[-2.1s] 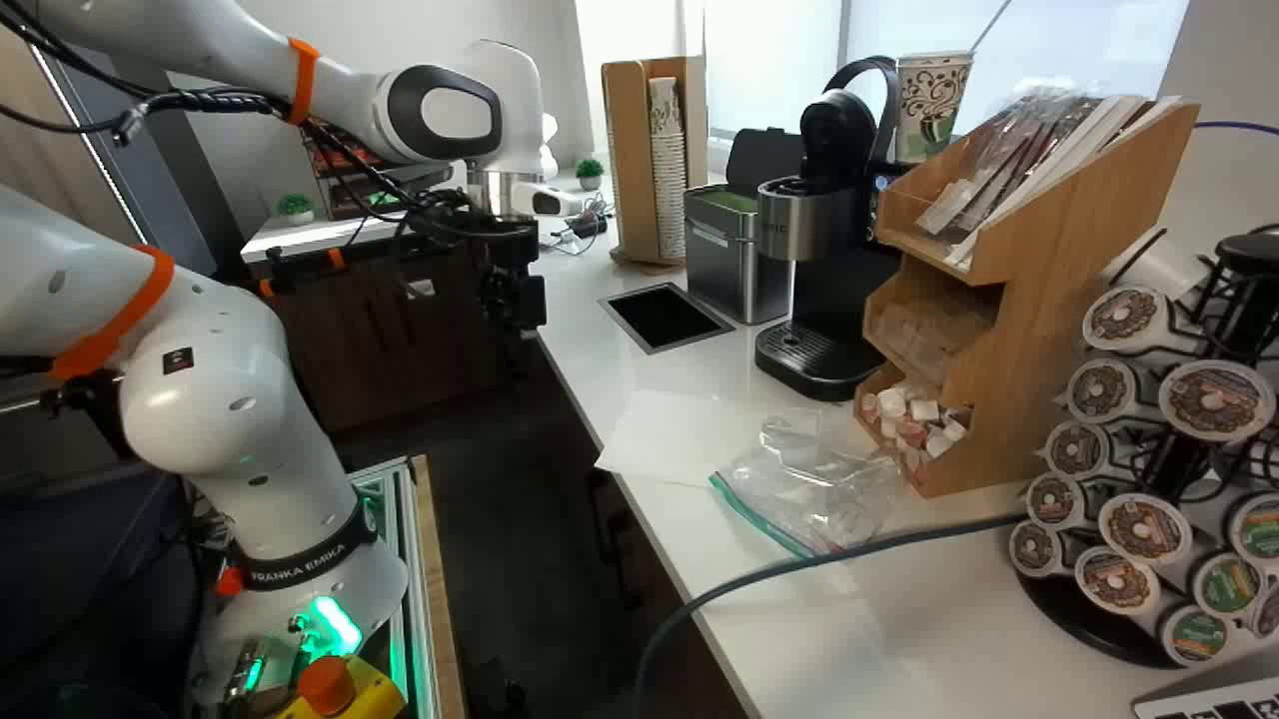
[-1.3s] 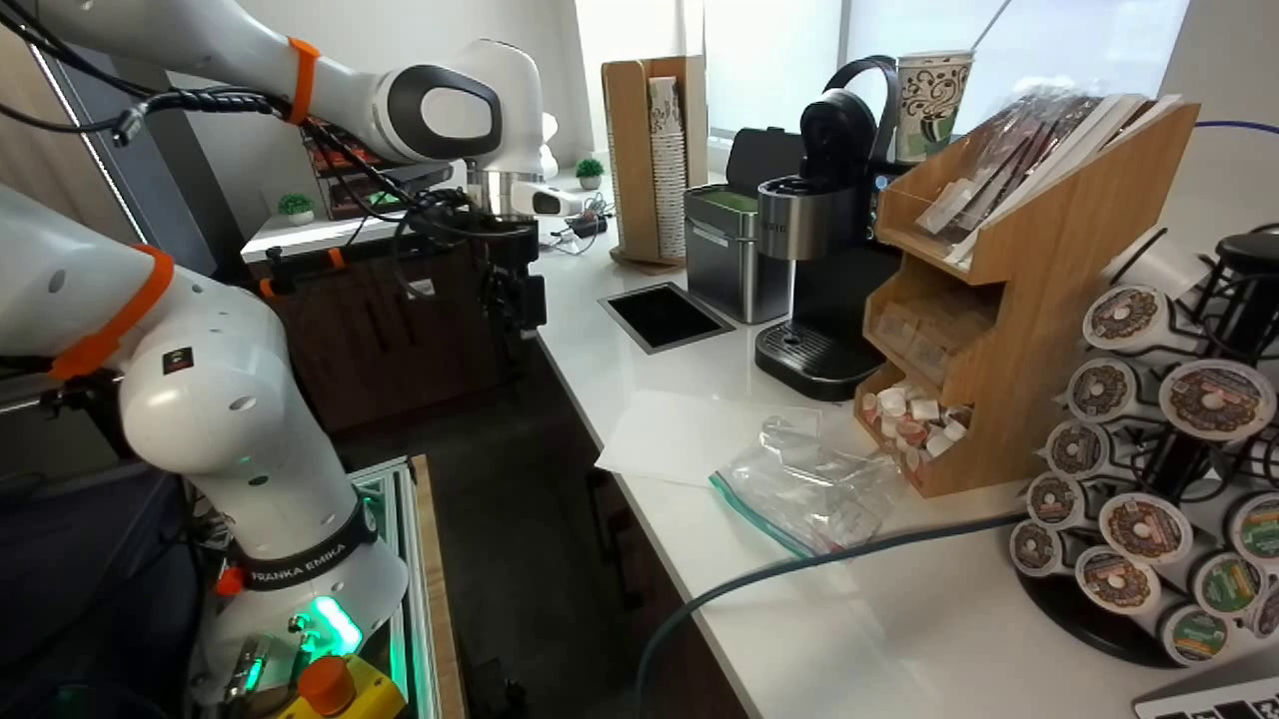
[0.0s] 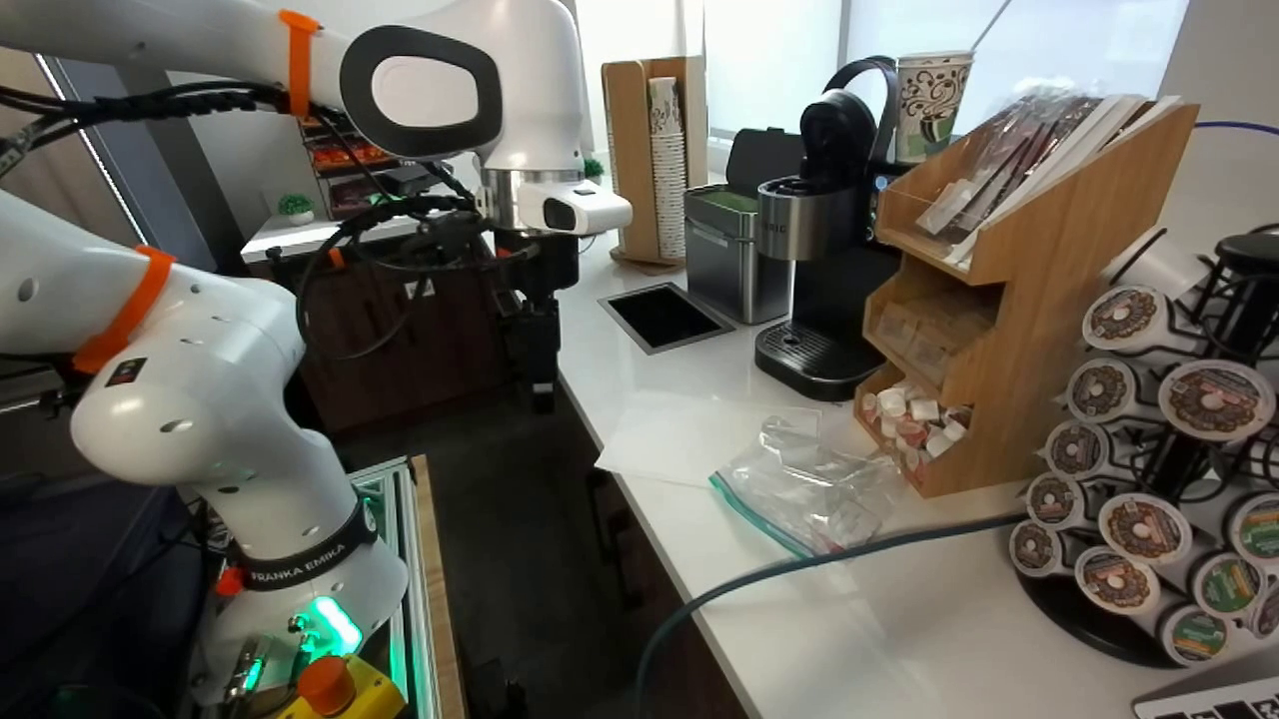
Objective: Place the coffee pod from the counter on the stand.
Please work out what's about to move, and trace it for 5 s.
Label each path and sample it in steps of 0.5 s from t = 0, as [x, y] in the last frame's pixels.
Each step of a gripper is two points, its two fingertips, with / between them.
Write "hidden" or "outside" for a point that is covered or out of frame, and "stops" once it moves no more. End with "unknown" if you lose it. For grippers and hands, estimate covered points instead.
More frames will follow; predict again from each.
gripper: [546, 413]/[545, 377] [558, 433]/[574, 389] [627, 495]/[657, 433] [673, 578]/[711, 495] [679, 599]/[719, 511] [737, 645]/[785, 536] outside/[921, 621] outside/[960, 656] outside/[988, 699] outside outside

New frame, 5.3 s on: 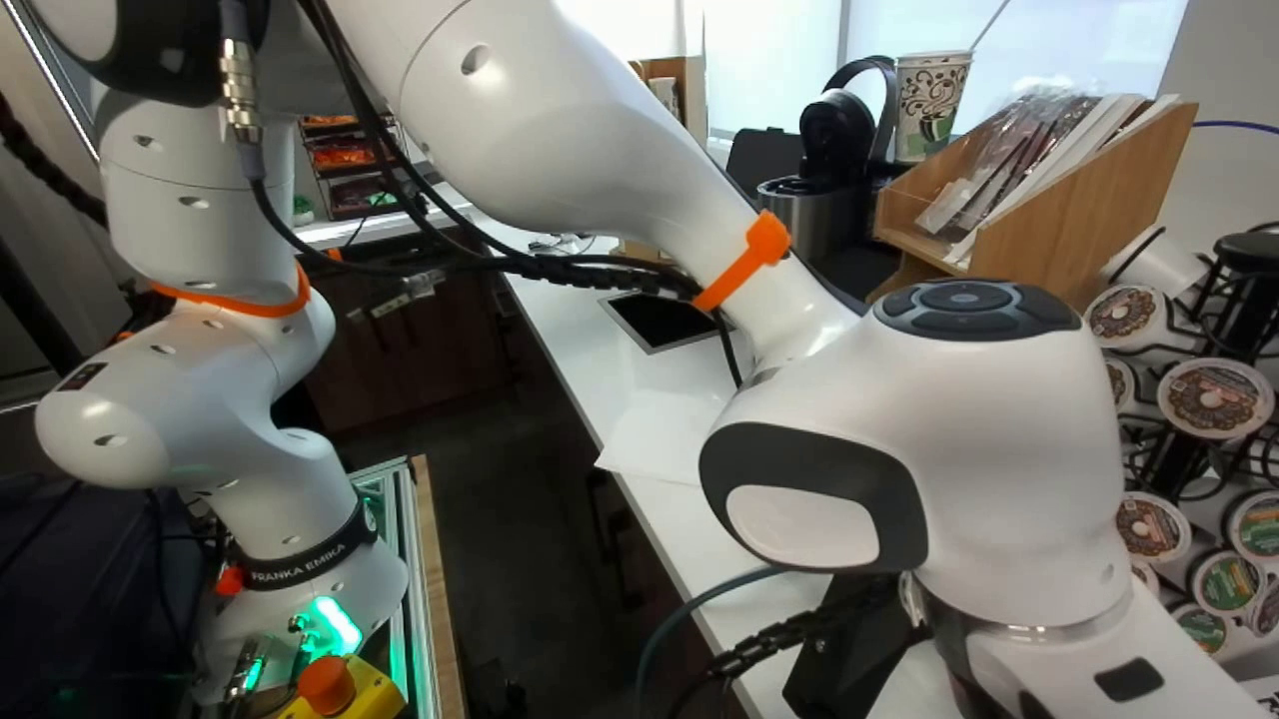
coffee pod with green lid: hidden hidden hidden hidden hidden [1103, 527] [1097, 433] [1119, 395] [1188, 350] [1255, 306] hidden
gripper: outside outside outside outside outside/[1108, 672] [1106, 601]/[1088, 522] [1110, 469]/[1080, 403] [1119, 464]/[1088, 397] [1212, 403]/[1175, 328] outside/[1242, 287] outside/[1257, 271]

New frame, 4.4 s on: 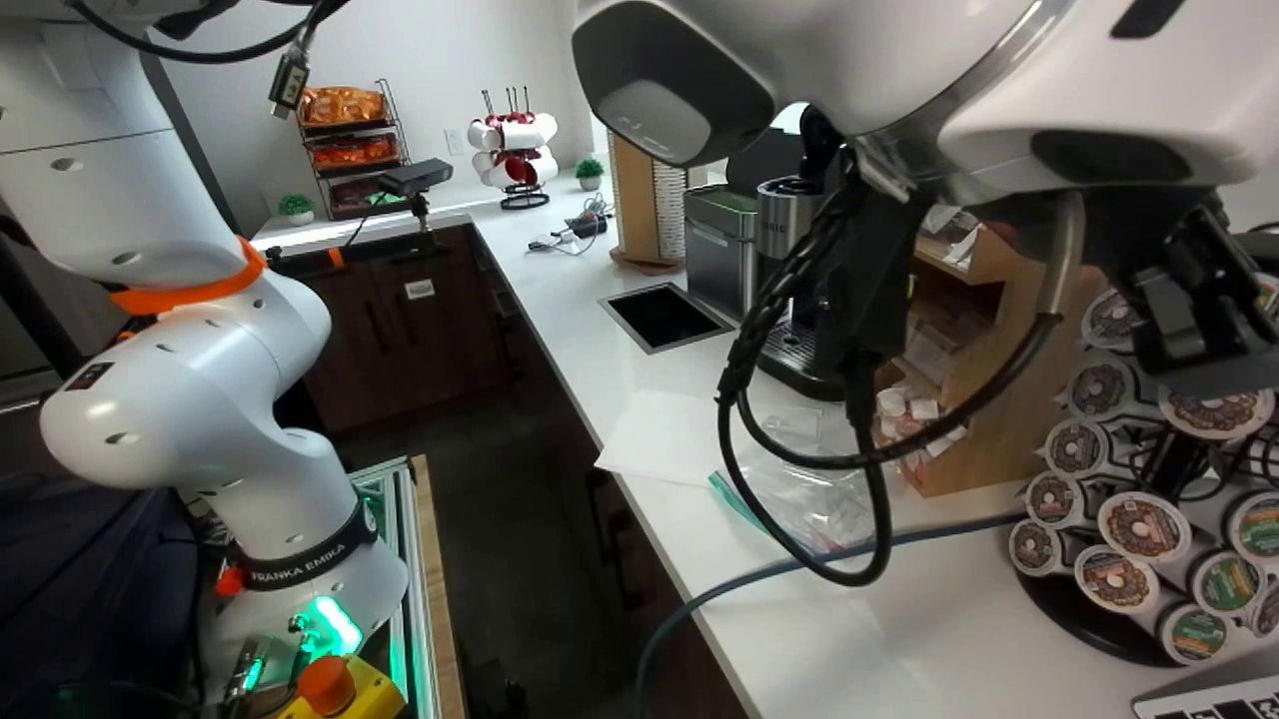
gripper: [1269, 375]/[1230, 291] outside/[1256, 275] outside/[1272, 271] outside outside/[1272, 260] outside/[1275, 267] outside/[1267, 275] outside/[1263, 278] outside/[1254, 276] outside/[1231, 256] outside/[1243, 265]

